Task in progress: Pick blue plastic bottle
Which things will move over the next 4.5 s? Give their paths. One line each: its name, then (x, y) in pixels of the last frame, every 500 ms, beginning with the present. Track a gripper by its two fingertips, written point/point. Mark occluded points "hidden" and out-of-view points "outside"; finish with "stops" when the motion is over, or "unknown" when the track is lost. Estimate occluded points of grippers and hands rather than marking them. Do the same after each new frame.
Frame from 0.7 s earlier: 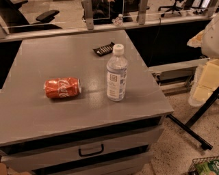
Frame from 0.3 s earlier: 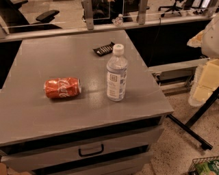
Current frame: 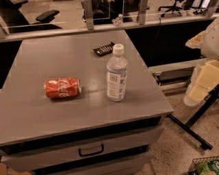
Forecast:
clear plastic bottle with blue label: (117, 74) (117, 74) (117, 74) (117, 74) (117, 74) (117, 74) (117, 74) (115, 73) (116, 59) (117, 47)
robot gripper: (187, 103)/(186, 44) (169, 103)/(178, 50) (157, 103)/(170, 51) (147, 102)/(163, 49) (133, 102)/(150, 52) (119, 100)/(137, 56) (107, 96)/(125, 62) (103, 82)/(114, 66) (103, 66)/(113, 53) (104, 53)/(114, 41)

